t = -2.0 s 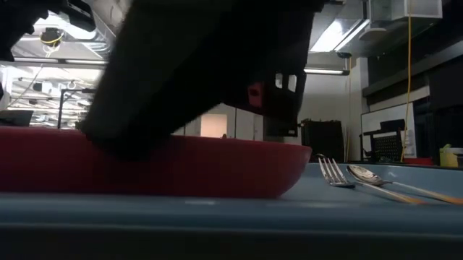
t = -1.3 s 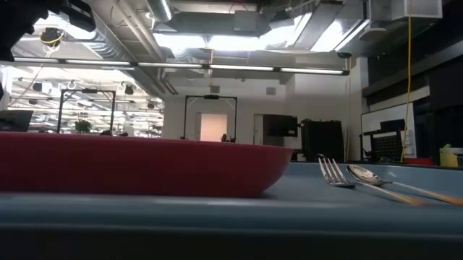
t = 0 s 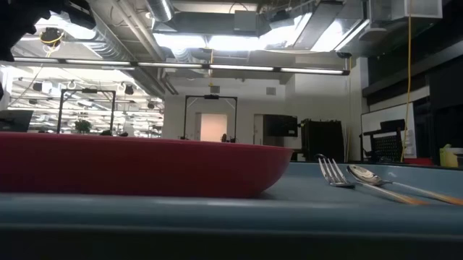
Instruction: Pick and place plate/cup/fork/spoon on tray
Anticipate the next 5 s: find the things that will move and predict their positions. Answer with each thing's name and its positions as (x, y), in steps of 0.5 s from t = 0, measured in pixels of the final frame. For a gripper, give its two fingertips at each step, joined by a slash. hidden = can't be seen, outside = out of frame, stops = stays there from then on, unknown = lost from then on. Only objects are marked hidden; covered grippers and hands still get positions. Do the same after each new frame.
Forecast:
robot's right gripper: outside outside outside (435, 10)/(433, 10) (394, 40)/(393, 41) (400, 29)/(399, 30) (388, 50)/(387, 50) (383, 61)/(382, 62) stops

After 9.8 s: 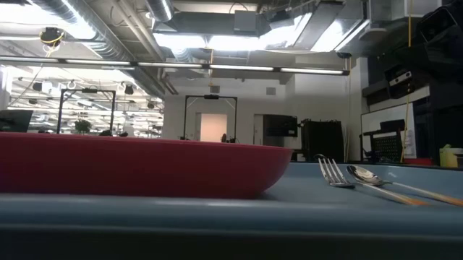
red translucent cup: hidden hidden hidden hidden (100, 22) (201, 51) (275, 86) (272, 101) (273, 120) (267, 122) (269, 128)
robot's left gripper: outside outside outside outside outside (251, 47)/(251, 47) (265, 75)/(265, 75) (261, 85)/(261, 85) (262, 104)/(262, 104) (258, 106)/(258, 106) (261, 106)/(262, 106)

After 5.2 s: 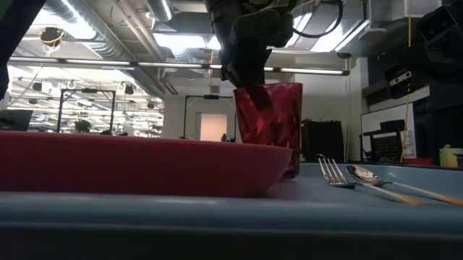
robot's left gripper: (260, 107)/(261, 106) (262, 106)/(263, 105) (263, 106)/(264, 105) (264, 105)/(265, 105) (267, 104)/(270, 103) (267, 97)/(271, 94) (276, 54)/(281, 50) (274, 40)/(278, 37) (277, 24)/(281, 20) outside outside

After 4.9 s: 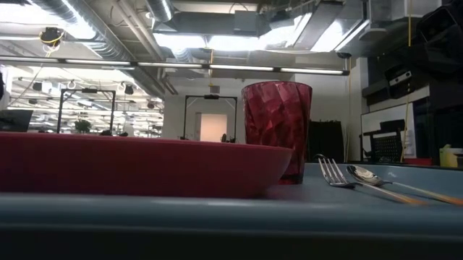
robot's left gripper: outside (175, 3)/outside (133, 16)/(128, 10) (116, 21)/(111, 15) (118, 60)/(112, 57) (121, 64)/(116, 62) stops

